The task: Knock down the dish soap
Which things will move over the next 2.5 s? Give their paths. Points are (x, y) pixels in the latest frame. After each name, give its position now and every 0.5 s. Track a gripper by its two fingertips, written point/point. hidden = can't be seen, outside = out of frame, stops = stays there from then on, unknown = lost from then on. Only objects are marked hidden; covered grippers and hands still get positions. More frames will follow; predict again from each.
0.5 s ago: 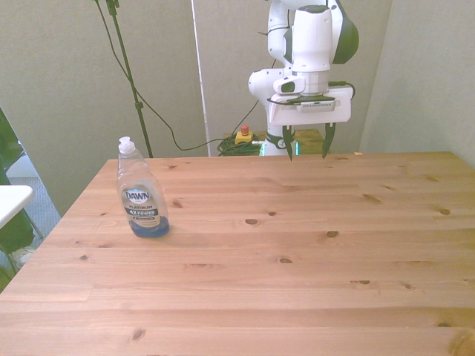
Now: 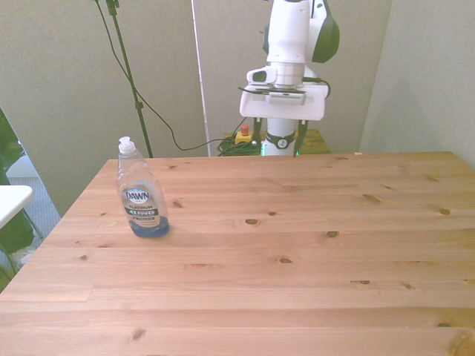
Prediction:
clear dish soap bottle: (142, 194) (142, 194) (142, 194) (142, 194) (142, 194) (132, 224)
robot gripper: (257, 154)/(294, 157) (211, 157)/(244, 163) (165, 159)/(194, 168) (140, 166)/(161, 174) (137, 173)/(145, 177) (125, 191)/(129, 193)

